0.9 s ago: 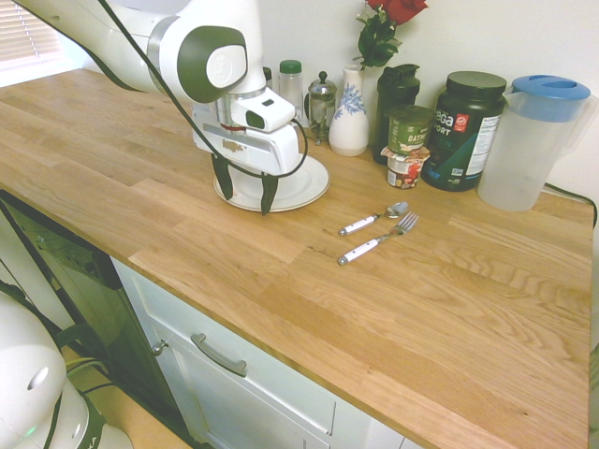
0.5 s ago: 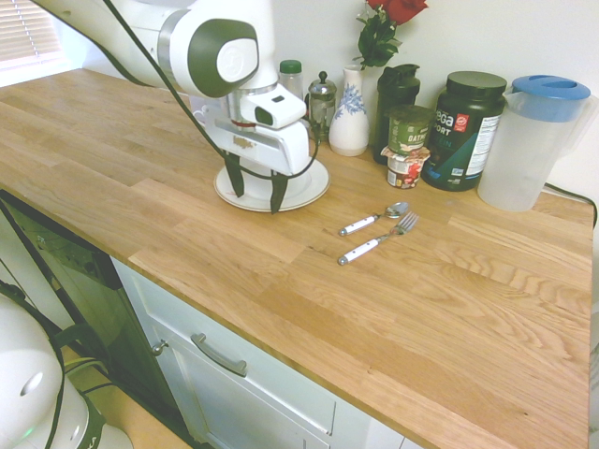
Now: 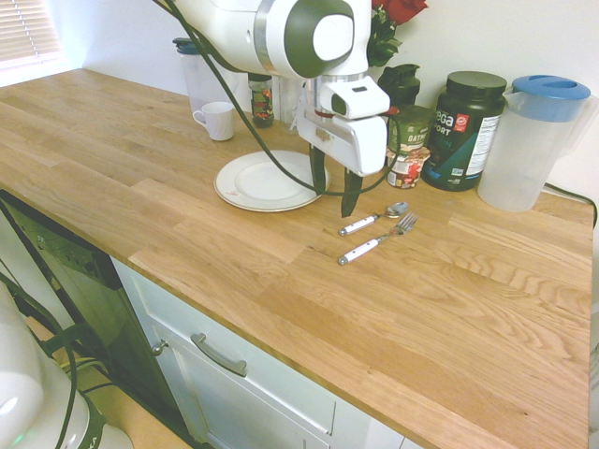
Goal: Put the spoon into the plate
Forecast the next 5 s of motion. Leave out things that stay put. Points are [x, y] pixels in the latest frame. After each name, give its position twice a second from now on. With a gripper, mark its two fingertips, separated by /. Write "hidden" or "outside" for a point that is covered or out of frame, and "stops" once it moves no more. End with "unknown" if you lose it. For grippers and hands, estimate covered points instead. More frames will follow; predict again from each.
white-handled spoon: [373, 218] [373, 218] [373, 218] [373, 218] [370, 214] [370, 194] [335, 144] [268, 141] [259, 162] [259, 173] [262, 173]
robot gripper: [320, 195]/[344, 217] [326, 205]/[351, 228] [336, 209]/[359, 232] [342, 215]/[358, 232] [346, 217]/[354, 224] [350, 198]/[356, 205] [320, 150]/[328, 156] [256, 151]/[265, 154] [249, 175]/[258, 176] [248, 185]/[258, 187] [252, 185]/[260, 187]

